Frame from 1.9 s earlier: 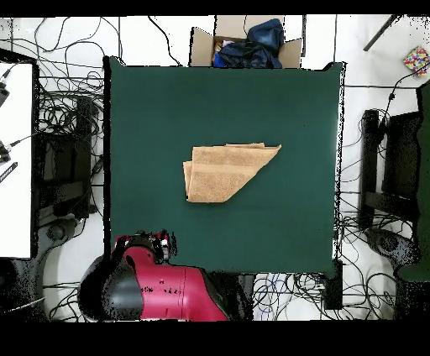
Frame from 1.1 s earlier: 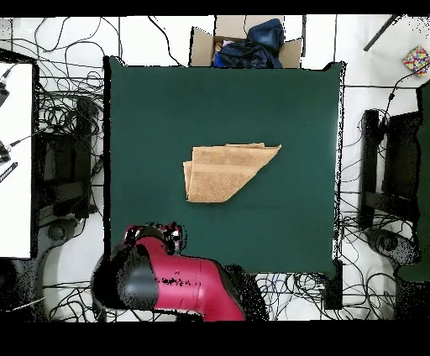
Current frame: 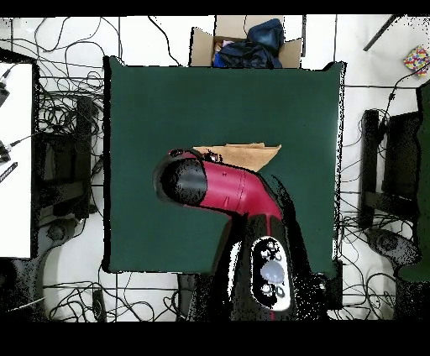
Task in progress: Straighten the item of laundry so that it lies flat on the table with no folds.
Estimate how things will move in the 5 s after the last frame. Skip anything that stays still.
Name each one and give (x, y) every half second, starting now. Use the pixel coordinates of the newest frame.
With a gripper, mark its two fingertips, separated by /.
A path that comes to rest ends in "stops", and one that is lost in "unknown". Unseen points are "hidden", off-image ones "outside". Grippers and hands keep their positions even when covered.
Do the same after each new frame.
gripper: (191, 154)/(205, 155) (191, 146)/(205, 147) (197, 147)/(210, 148) (202, 150)/(214, 151) (195, 153)/(207, 153) (189, 153)/(201, 153) (187, 144)/(198, 145) (188, 137)/(199, 137) (189, 138)/(201, 138) (199, 140)/(211, 140) (200, 140)/(212, 140)

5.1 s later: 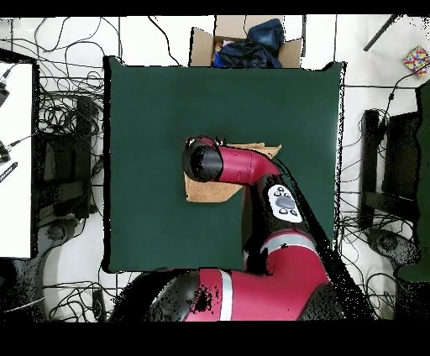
gripper: (199, 142)/(211, 142) (195, 152)/(207, 151) (192, 156)/(204, 156) (186, 158)/(197, 157) (180, 160)/(191, 159) (180, 159)/(192, 158) (183, 153)/(194, 152) (189, 144)/(200, 143) (195, 145)/(206, 145) (193, 150)/(205, 150) (192, 152)/(204, 152)

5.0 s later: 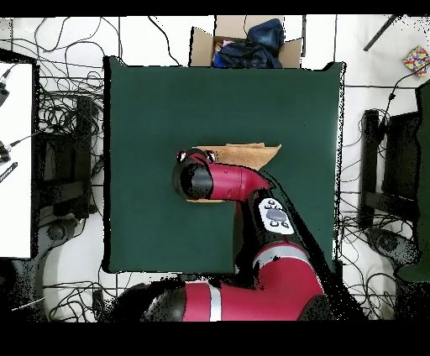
tan towel: (223, 171) (223, 171) (223, 171) (223, 171) (223, 170) (223, 170) (224, 170) (224, 170) (223, 169) (212, 169) (195, 168)
gripper: (192, 152)/(204, 152) (191, 156)/(202, 156) (189, 164)/(200, 163) (189, 163)/(200, 163) (189, 162)/(200, 161) (189, 161)/(201, 161) (200, 160)/(200, 160) (200, 160)/(200, 160) (197, 161)/(197, 161) (196, 171)/(196, 171) (181, 171)/(181, 171)

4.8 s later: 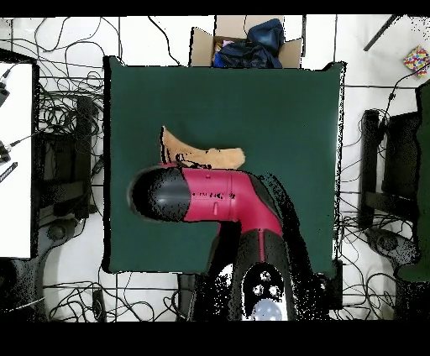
tan towel: (202, 168) (186, 168) (171, 167) (155, 159) (133, 154) (124, 148) (124, 141) (127, 138) (137, 139) (160, 140) (183, 139)
gripper: (189, 172)/(189, 172) (163, 167)/(163, 167) (146, 156)/(146, 156) (121, 138)/(121, 138) (84, 133)/(84, 133) (76, 130)/(76, 130) (81, 116)/(81, 116) (82, 124)/(82, 124) (110, 120)/(110, 120) (166, 117)/(166, 117) (200, 125)/(200, 125)

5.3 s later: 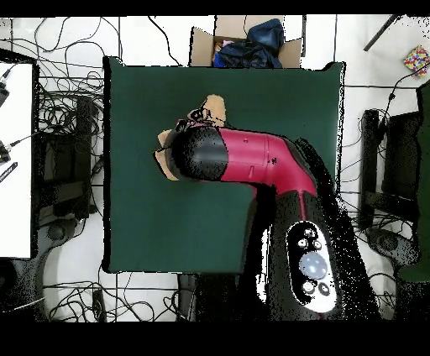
tan towel: (191, 139) (200, 141) (204, 144) (224, 159) (230, 166) (232, 172) (234, 177) stops
gripper: (208, 128)/(208, 128) (217, 132)/(217, 132) (233, 150)/(233, 150) (253, 171)/(253, 171) (260, 178)/(260, 178) (248, 177)/(262, 179) (244, 180)/(258, 181) (232, 177)/(246, 178) (197, 176)/(210, 175) (190, 175)/(203, 173) (196, 172)/(208, 171)

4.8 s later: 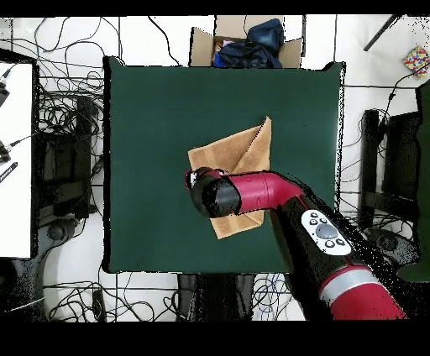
gripper: (195, 173)/(208, 172) (196, 168)/(208, 167) (198, 169)/(210, 168) (201, 174)/(213, 173) (204, 171)/(215, 171) (207, 173)/(218, 173) (207, 173)/(218, 172) (207, 173)/(219, 172) (210, 172)/(221, 172) (217, 170)/(228, 170) (220, 166)/(232, 167)

